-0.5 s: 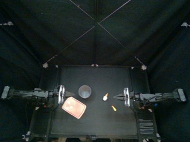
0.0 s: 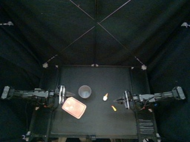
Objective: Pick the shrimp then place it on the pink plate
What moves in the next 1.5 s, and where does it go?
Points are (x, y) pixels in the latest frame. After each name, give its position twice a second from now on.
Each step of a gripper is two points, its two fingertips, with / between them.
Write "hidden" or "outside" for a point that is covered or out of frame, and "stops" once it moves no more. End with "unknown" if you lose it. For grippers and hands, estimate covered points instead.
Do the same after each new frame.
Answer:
right gripper: (113, 101)/(113, 101) (116, 104)/(118, 106) (118, 107)/(121, 109) (117, 106)/(119, 109)

